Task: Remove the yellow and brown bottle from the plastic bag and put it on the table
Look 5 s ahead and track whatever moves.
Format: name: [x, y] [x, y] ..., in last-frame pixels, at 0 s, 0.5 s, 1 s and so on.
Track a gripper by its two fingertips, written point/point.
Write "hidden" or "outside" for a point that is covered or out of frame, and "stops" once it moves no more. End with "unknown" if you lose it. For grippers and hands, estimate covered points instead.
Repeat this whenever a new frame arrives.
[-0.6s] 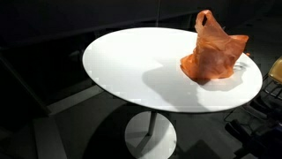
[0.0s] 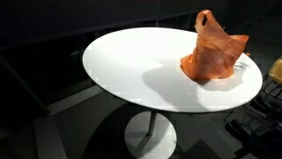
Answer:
black robot gripper: outside outside outside outside outside outside outside [235, 17]/[249, 15] [225, 22]/[237, 21] [214, 28]/[225, 28] [212, 35]/[222, 35]

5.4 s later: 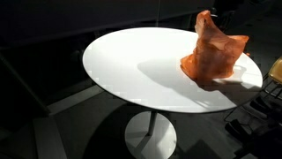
yellow and brown bottle: hidden hidden hidden hidden [226, 33] [228, 31] [231, 29] [228, 40] [224, 47] stops
black robot gripper: [211, 41]/[221, 42] [210, 44]/[220, 44] [212, 43]/[219, 44] [218, 33]/[225, 35] [226, 24]/[233, 26] [230, 21]/[237, 23] [233, 19]/[241, 21] [230, 29]/[238, 31] [228, 37]/[236, 37] [233, 26]/[246, 26] [242, 13]/[257, 12]

